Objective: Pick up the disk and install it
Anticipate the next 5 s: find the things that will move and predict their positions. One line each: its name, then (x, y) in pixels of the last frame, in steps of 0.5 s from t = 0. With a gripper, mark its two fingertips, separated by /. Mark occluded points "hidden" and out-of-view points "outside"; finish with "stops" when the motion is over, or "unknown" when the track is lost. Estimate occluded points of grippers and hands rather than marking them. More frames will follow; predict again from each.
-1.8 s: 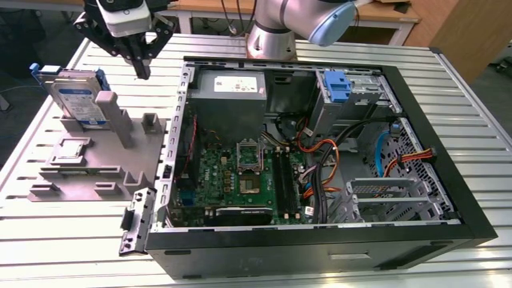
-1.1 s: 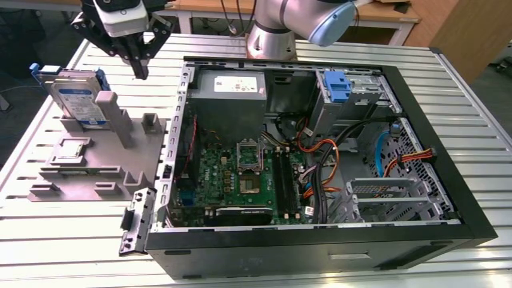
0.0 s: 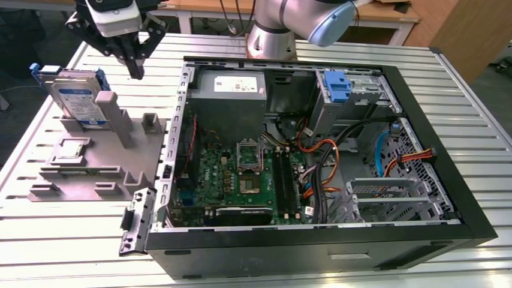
gripper: (141, 76)/(141, 76) (140, 76)/(140, 76) (140, 76)/(140, 76) (138, 76)/(138, 76) (133, 75)/(133, 75) (127, 72)/(127, 72) (117, 71)/(117, 71) (106, 70)/(105, 70) (96, 70)/(96, 70) stops

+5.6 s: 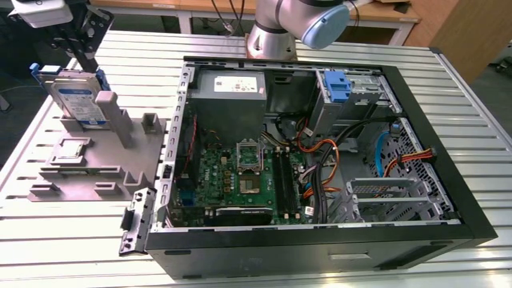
gripper: (94, 70)/(93, 70) (89, 69)/(89, 69) (82, 66)/(82, 66) (69, 62)/(69, 62) (61, 61)/(61, 61) (52, 61)/(52, 61) (47, 60)/(47, 60) stops

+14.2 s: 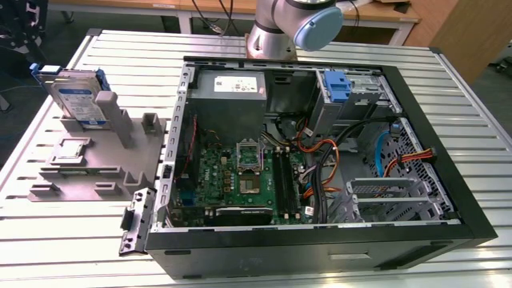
gripper: (39, 62)/(39, 62) (39, 62)/(38, 62) (41, 63)/(40, 63) (44, 64)/(43, 64) (48, 61)/(44, 66) (52, 56)/(41, 70) (52, 54)/(38, 71) stops

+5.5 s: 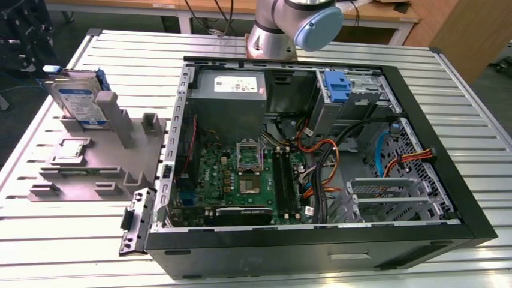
gripper: (53, 61)/(42, 78) (54, 62)/(44, 79) (56, 63)/(46, 81) (57, 65)/(47, 83) (59, 67)/(49, 84) (59, 69)/(49, 86) (59, 72)/(49, 89) stops

